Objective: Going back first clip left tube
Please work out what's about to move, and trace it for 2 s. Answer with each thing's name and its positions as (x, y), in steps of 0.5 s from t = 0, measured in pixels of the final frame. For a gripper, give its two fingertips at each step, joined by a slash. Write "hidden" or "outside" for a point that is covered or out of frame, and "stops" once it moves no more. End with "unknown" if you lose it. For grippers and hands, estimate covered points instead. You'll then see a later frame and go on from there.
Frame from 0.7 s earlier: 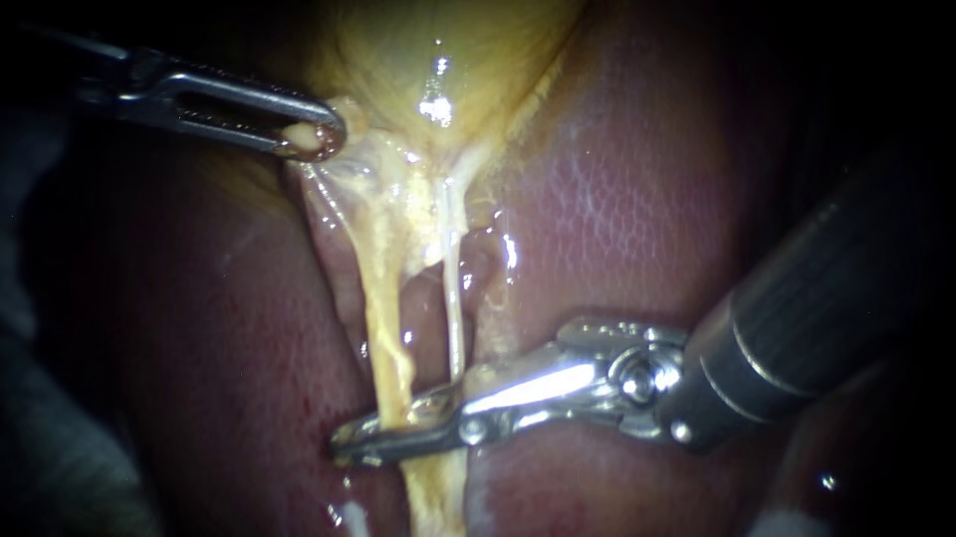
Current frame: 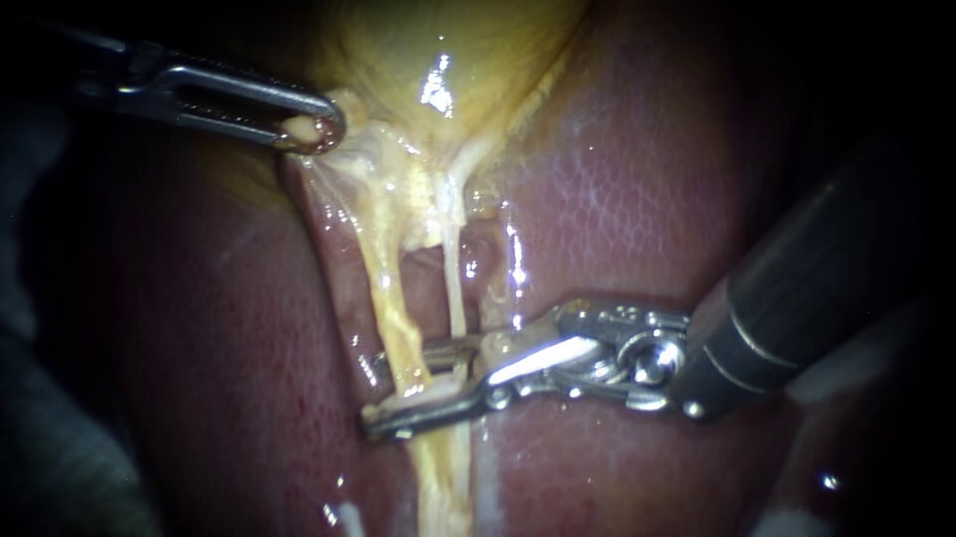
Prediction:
white surgical clip: (414, 400) (396, 401) (393, 401) (402, 406) (421, 416)
yellow gallbladder: (444, 72) (444, 72) (444, 72) (450, 77) (463, 87)
thick yellowish tube: (396, 331) (387, 334) (385, 334) (396, 340) (418, 352)
thin white tube: (457, 313) (451, 316) (448, 316) (458, 322) (478, 334)
left gripper: (344, 124)/(336, 139) (344, 124)/(336, 139) (342, 124)/(335, 139) (357, 133)/(349, 148) (387, 152)/(378, 167)
right gripper: (373, 362)/(363, 430) (432, 315)/(424, 397) (501, 282)/(504, 374) (563, 253)/(565, 351) (580, 251)/(583, 352)

